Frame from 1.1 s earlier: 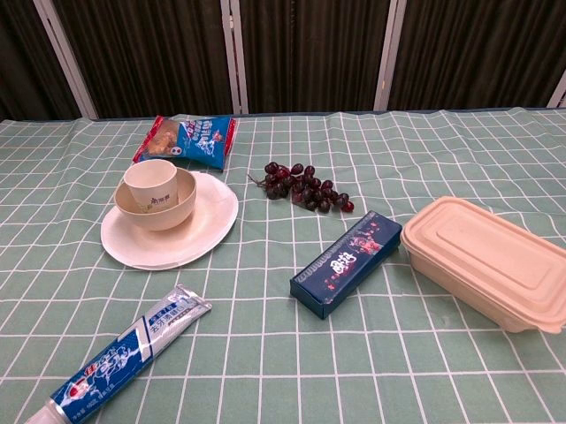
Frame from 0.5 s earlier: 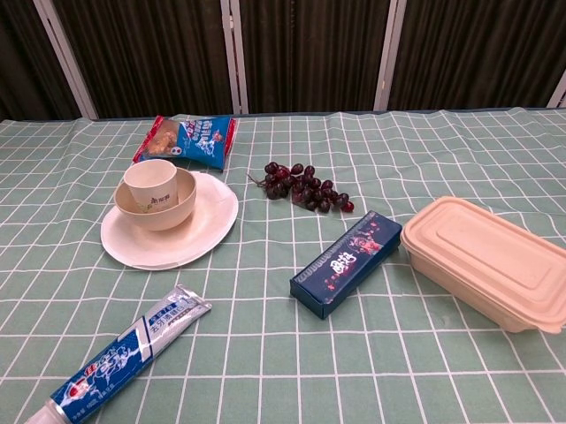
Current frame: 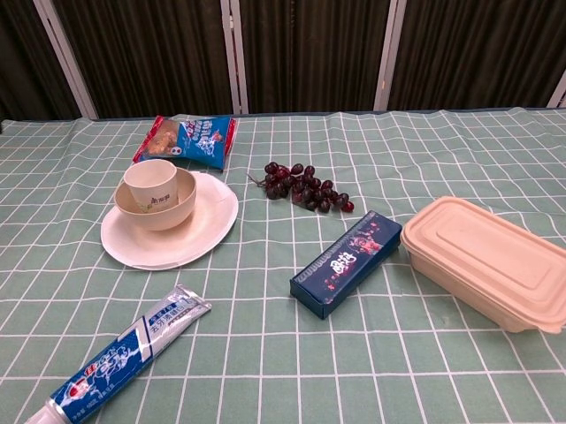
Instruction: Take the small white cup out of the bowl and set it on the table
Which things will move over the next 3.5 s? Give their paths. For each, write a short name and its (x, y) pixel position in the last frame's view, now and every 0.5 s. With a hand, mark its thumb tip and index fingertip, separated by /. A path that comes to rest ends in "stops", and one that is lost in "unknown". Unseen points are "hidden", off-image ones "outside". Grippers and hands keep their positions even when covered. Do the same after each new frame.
small white paper cup: (154, 187) (154, 187) (154, 187) (148, 175) (106, 188) (36, 257) (16, 286) (17, 296)
five-fingered robot hand: outside (80, 183)/(90, 154) (122, 191)/(126, 172) (135, 192)/(135, 181) (85, 217)/(84, 210) (3, 284)/(2, 276) (0, 293)/(2, 285) (0, 300)/(11, 289)

